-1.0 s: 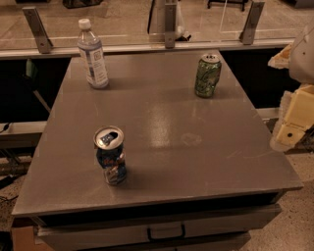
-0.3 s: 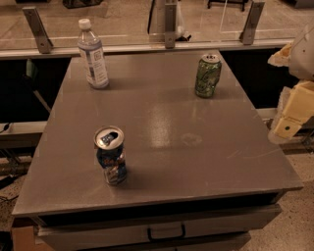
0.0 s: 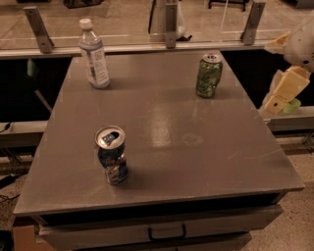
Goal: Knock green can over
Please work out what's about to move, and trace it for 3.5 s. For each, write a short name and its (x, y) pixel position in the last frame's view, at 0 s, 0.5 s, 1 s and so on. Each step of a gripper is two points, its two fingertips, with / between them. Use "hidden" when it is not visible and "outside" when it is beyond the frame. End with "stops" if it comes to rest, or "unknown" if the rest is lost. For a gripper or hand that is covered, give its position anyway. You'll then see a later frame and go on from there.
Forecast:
green soda can: (208, 76) (208, 76) (208, 76) (204, 77) (191, 79) (179, 86) (166, 93) (158, 98)
robot gripper: (263, 113)/(266, 48) (242, 102)/(250, 51) (222, 97)/(234, 58) (207, 98)/(217, 63) (191, 96)/(196, 61) (205, 87)/(206, 50) (218, 79)/(217, 39) (228, 74)/(224, 31)

